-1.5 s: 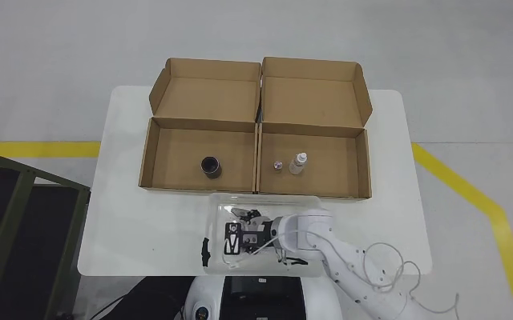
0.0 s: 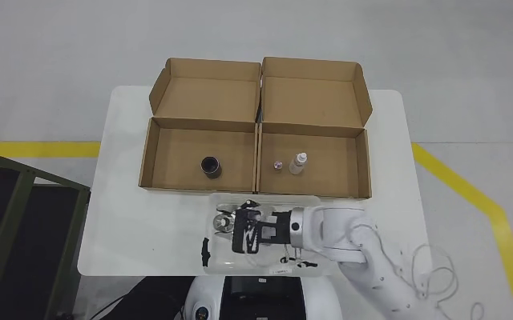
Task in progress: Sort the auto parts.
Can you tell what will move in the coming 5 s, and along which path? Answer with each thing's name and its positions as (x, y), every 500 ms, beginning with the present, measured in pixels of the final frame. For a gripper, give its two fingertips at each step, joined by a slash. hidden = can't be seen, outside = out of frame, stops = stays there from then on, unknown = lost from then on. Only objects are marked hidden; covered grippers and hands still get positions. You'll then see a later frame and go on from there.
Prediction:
silver metal bushing: (223, 223) (227, 204) (230, 185) (239, 168) (245, 160) (232, 167) (225, 172) (227, 167) hidden hidden hidden
robot's right gripper: (217, 232)/(219, 211) (211, 210)/(216, 186) (212, 198)/(219, 169) (229, 179)/(238, 148) (238, 170)/(247, 140) (216, 184)/(222, 158) (215, 180)/(220, 161) (216, 171)/(222, 155) (222, 168)/(228, 155) (225, 169)/(231, 156) (224, 173)/(231, 158)

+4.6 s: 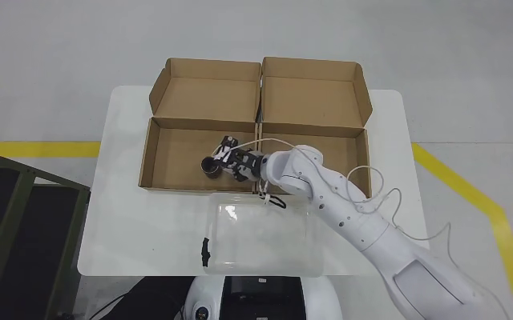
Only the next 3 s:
robot's right gripper: (225, 169)/(231, 156) (223, 176)/(231, 157) (214, 182)/(234, 135) (234, 179)/(260, 128) (285, 172)/(321, 129) (329, 175)/(374, 141) (362, 192)/(415, 163)

